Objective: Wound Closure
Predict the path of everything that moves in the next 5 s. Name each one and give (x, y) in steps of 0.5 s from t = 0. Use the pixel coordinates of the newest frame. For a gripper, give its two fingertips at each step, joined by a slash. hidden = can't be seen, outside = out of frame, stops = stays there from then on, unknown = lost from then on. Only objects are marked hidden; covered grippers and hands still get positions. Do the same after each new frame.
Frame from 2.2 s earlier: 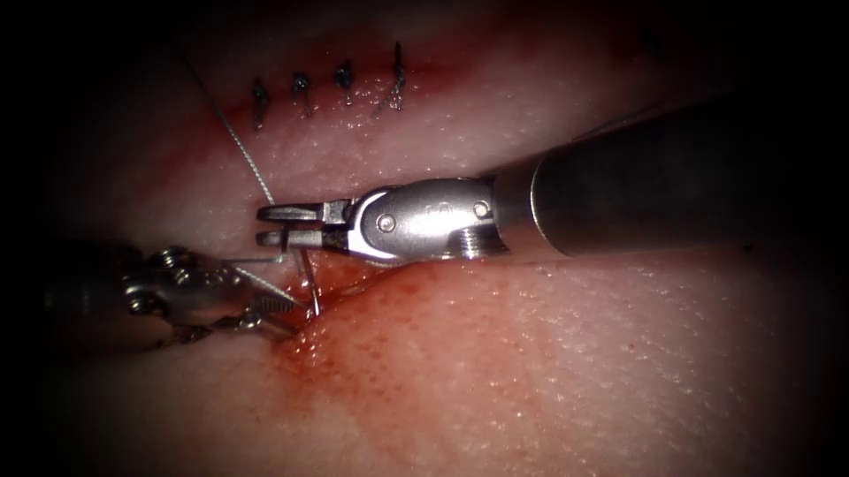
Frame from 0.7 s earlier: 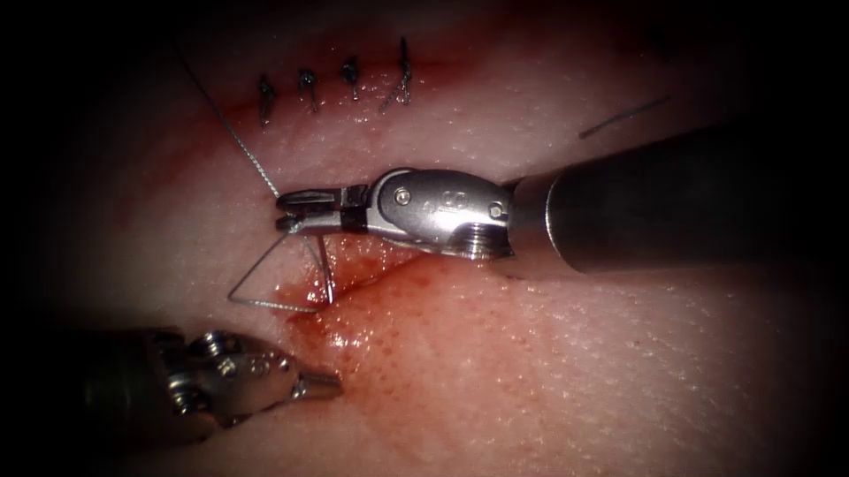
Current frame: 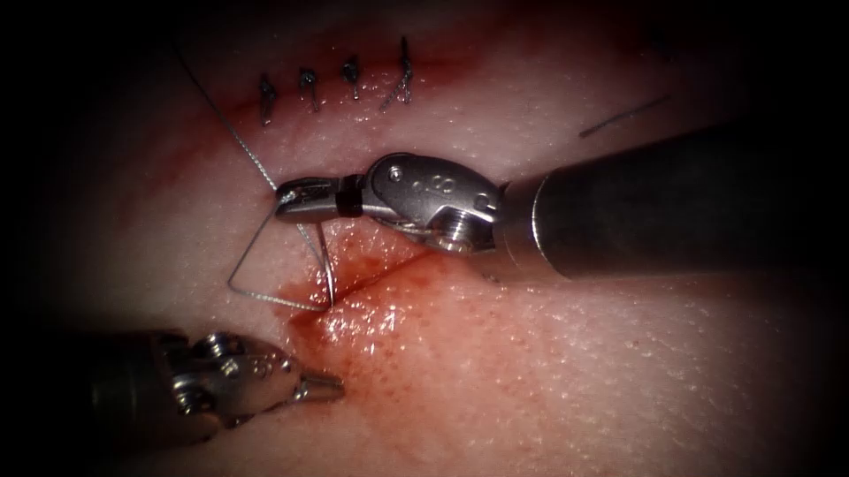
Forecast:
curved suture needle: (325, 262) (324, 258) (324, 264) (318, 293) (312, 321) (311, 339) (326, 312) (329, 287) (327, 285) (326, 285) (328, 295)
left gripper: (344, 383)/(344, 394) (345, 384)/(345, 395) (334, 390)/(333, 401) (309, 388)/(307, 401) (283, 387)/(282, 401) (273, 383)/(272, 399) (319, 369)/(319, 392) (329, 358)/(332, 384) (309, 349)/(315, 382) (322, 333)/(329, 379) (330, 324)/(335, 355)
right gripper: (276, 193)/(276, 212) (277, 193)/(279, 209) (279, 216)/(279, 231) (274, 250)/(274, 264) (269, 284)/(269, 297) (272, 305)/(273, 321) (318, 257)/(324, 291) (392, 168)/(401, 204) (391, 173)/(402, 209) (382, 179)/(393, 216) (379, 180)/(393, 224)

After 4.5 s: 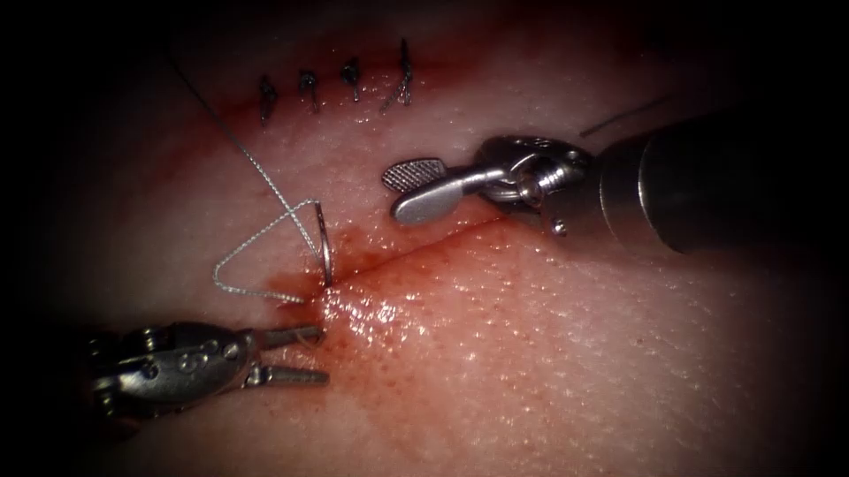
curved suture needle: (326, 285) (328, 295) (329, 306) (348, 352) (328, 391) (272, 415) (177, 395) (135, 373) (129, 331) (109, 280) (68, 268)
gray suture thread: (267, 217) (273, 218) (279, 219) (285, 214) (291, 215) (295, 220) (295, 219) (296, 219) (300, 235) (302, 252) (294, 235)
left gripper: (322, 333)/(329, 379) (330, 324)/(335, 355) (338, 315)/(341, 331) (363, 349)/(362, 365) (340, 389)/(335, 412) (268, 422)/(262, 452) (129, 412)/(124, 434) (73, 388)/(68, 407) (90, 338)/(86, 363) (94, 280)/(92, 313) (41, 271)/(40, 297)
right gripper: (382, 179)/(393, 216) (379, 180)/(393, 224) (377, 182)/(394, 232) (371, 218)/(396, 278) (361, 257)/(389, 324) (347, 290)/(372, 361) (323, 297)/(340, 361) (315, 313)/(323, 345) (324, 345)/(329, 359) (334, 373)/(345, 408) (325, 356)/(353, 439)

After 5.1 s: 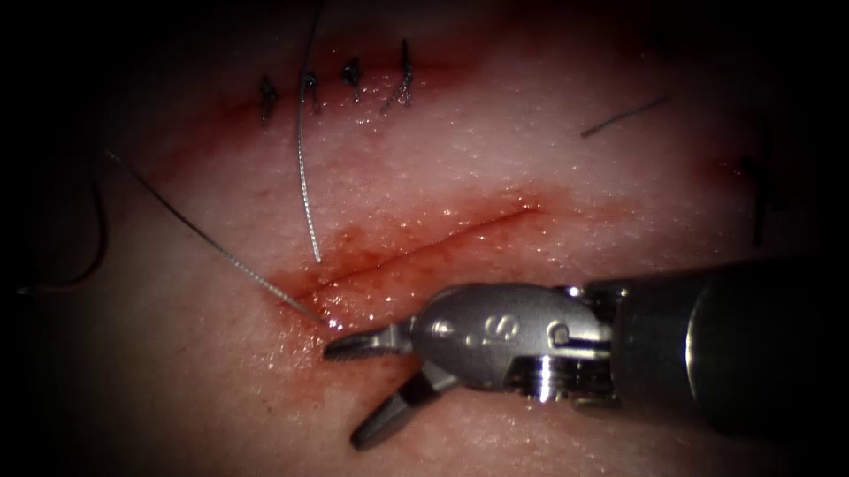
curved suture needle: (60, 265) (88, 268) (96, 273) (142, 275) (160, 310) (103, 269) (88, 246) (102, 246) (116, 250) (131, 256) (141, 256)
gray suture thread: (292, 232) (292, 232) (295, 233) (309, 265) (317, 303) (287, 297) (279, 291) (279, 293) (289, 312) (299, 342) (285, 351)
left gripper: (30, 269)/(29, 294) (86, 278)/(85, 306) (100, 285)/(100, 314) (149, 286)/(150, 314) (164, 324)/(165, 351) (105, 284)/(105, 310) (93, 261)/(93, 285) (112, 268)/(112, 293) (127, 272)/(127, 299) (143, 278)/(143, 304) (153, 284)/(154, 309)
right gripper: (324, 352)/(354, 445) (322, 295)/(344, 379) (300, 307)/(304, 351) (341, 369)/(344, 392) outside (345, 359)/(371, 454) (331, 319)/(350, 402) (318, 302)/(325, 351) (345, 393)/(349, 402) (373, 472)/(388, 475) (342, 460)/(378, 475)

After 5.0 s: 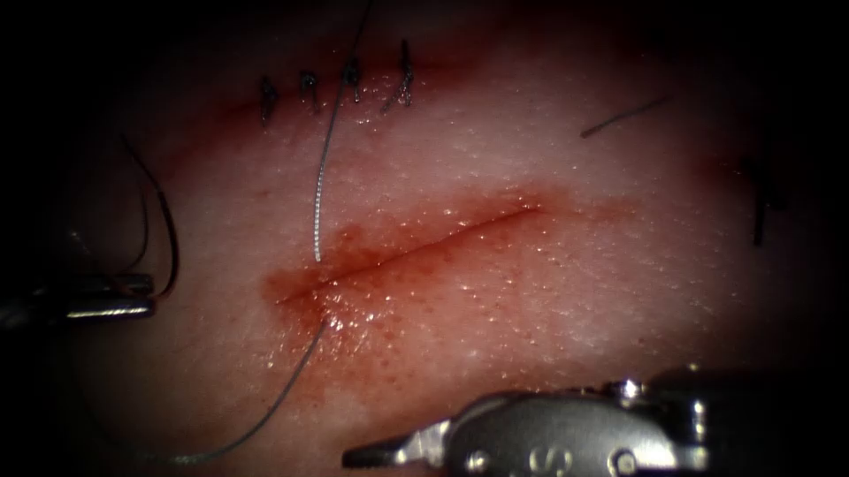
curved suture needle: (141, 256) (146, 253) (147, 250) (152, 250) (159, 249) (164, 249) (169, 250) (174, 250) (180, 251) (185, 252) (188, 252)
gray suture thread: (285, 351) (285, 351) (284, 349) (294, 355) (318, 360) (322, 349) (312, 352) (302, 356) (312, 348) (326, 335) (326, 331)
left gripper: (153, 284)/(154, 309) (158, 288)/(161, 310) (160, 287)/(163, 310) (165, 286)/(168, 310) (171, 286)/(174, 310) (176, 287)/(179, 311) (182, 288)/(185, 312) (187, 290)/(191, 313) (194, 291)/(197, 314) (199, 292)/(201, 315) (201, 293)/(204, 315)
right gripper: (342, 460)/(378, 475) (338, 305)/(362, 388) (313, 307)/(326, 362) (328, 379)/(331, 396) (358, 452)/(362, 470) outside outside (312, 318)/(317, 333) (327, 386)/(334, 403) (342, 454)/(350, 473) outside

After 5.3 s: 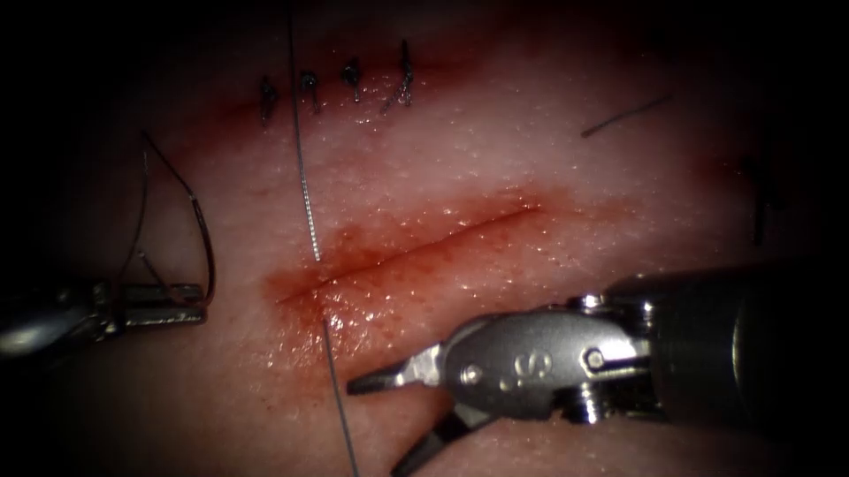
right gripper: (348, 387)/(394, 473) (327, 343)/(348, 384) (316, 329)/(321, 344) (352, 408)/(359, 425) outside outside (300, 315)/(325, 360) (326, 368)/(334, 384) (341, 416)/(350, 435) outside (346, 366)/(410, 435)

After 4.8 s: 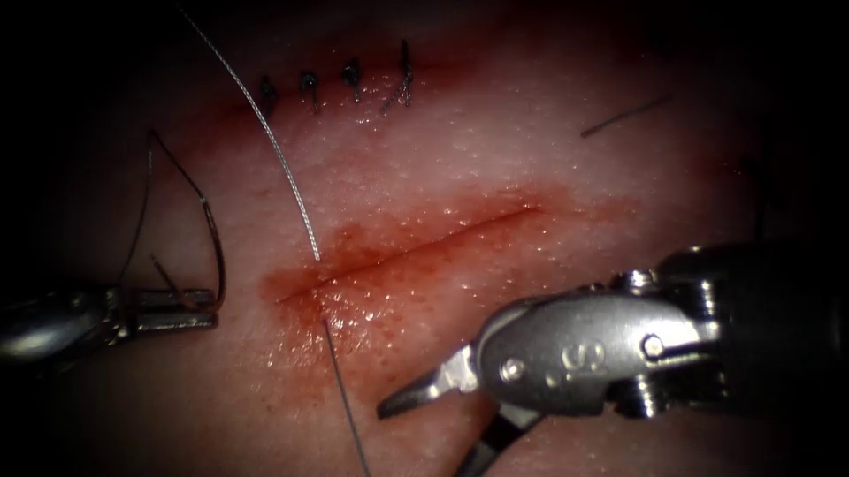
curved suture needle: (200, 253) (200, 253) (200, 253) (200, 253) (199, 253) (198, 252) (197, 251) (191, 245) (162, 220) (178, 213) (178, 213)
gray suture thread: (329, 338) (329, 338) (324, 347) (345, 375) (359, 385) (373, 379) (374, 379) (372, 378) (361, 372) stops
left gripper: (214, 297)/(216, 321) (214, 298)/(216, 321) (213, 297)/(215, 321) (212, 297)/(215, 321) (212, 296)/(214, 320) (211, 294)/(214, 318) (211, 294)/(213, 318) (204, 289)/(207, 312) (175, 261)/(179, 284) (159, 197)/(187, 277) (284, 272)/(306, 370)
right gripper: (378, 412)/(451, 475) (299, 298)/(348, 372) (323, 382)/(333, 400) (383, 455)/(393, 463) (421, 365)/(446, 405) (411, 203)/(442, 290) (309, 163)/(290, 211) (278, 193)/(277, 202) (256, 175)/(255, 187) (259, 126)/(243, 189) (387, 150)/(390, 223)

